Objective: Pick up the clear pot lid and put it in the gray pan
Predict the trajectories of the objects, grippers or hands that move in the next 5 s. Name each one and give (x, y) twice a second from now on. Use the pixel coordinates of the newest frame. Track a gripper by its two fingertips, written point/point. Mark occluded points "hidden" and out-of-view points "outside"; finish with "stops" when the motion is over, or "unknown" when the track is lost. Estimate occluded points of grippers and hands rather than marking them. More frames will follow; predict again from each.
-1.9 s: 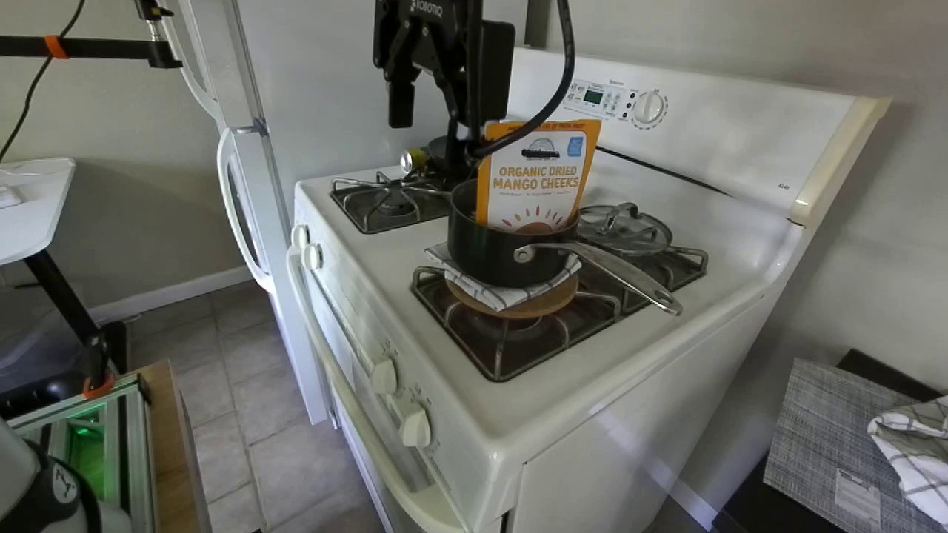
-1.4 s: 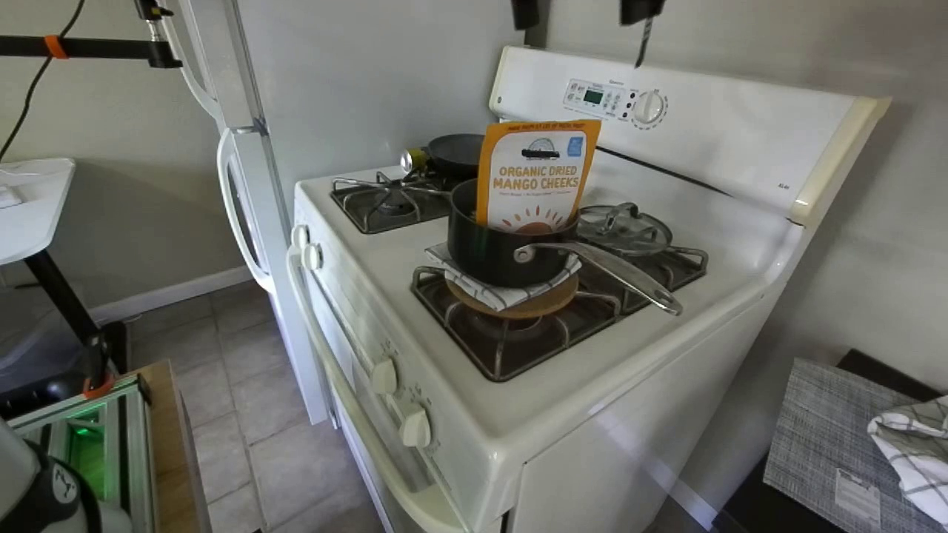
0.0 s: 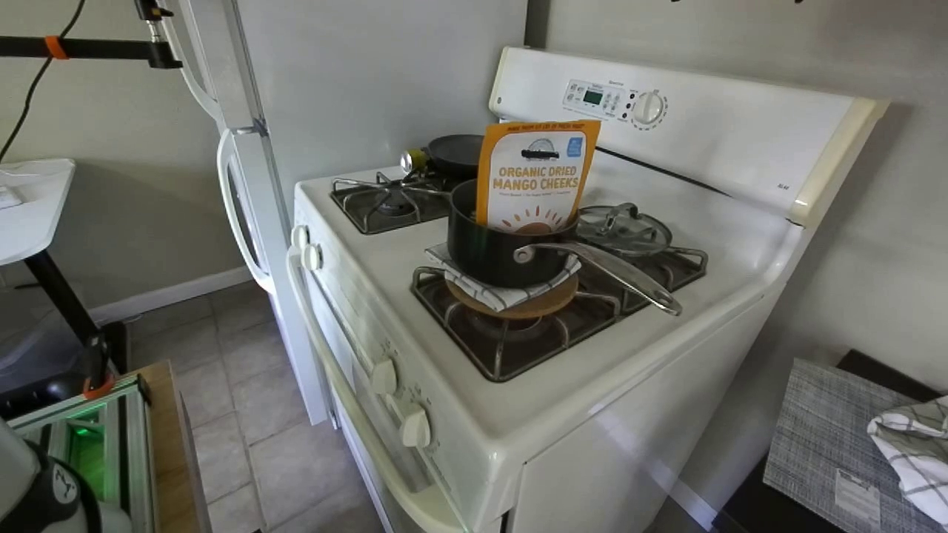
gripper: outside (654, 61)/(580, 70) (628, 124)/(579, 112) (630, 139)/(580, 127) (619, 201)/(575, 181) (635, 203)/(591, 183) (635, 215)/(593, 198) (630, 227)/(606, 218) (614, 222)/(603, 218) (615, 230)/(602, 225) (608, 224)/(602, 221)

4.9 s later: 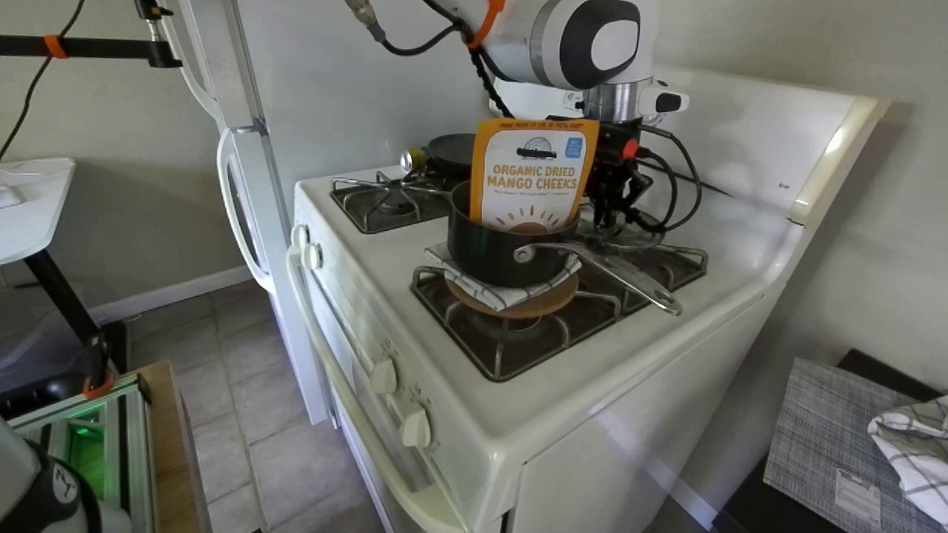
clear glass pot lid: (615, 232) (627, 186) (613, 138) (503, 111) (455, 111) (448, 123) (445, 135) (462, 135) (469, 142) (471, 146) (468, 152)
gripper: (609, 227)/(602, 224) (619, 185)/(612, 183) (603, 137)/(596, 135) (499, 96)/(492, 95) (457, 106)/(451, 105) (443, 125)/(437, 124) (449, 125)/(443, 125) (465, 131)/(459, 131) (474, 142)/(468, 142) (475, 142)/(469, 142) (473, 151)/(467, 150)

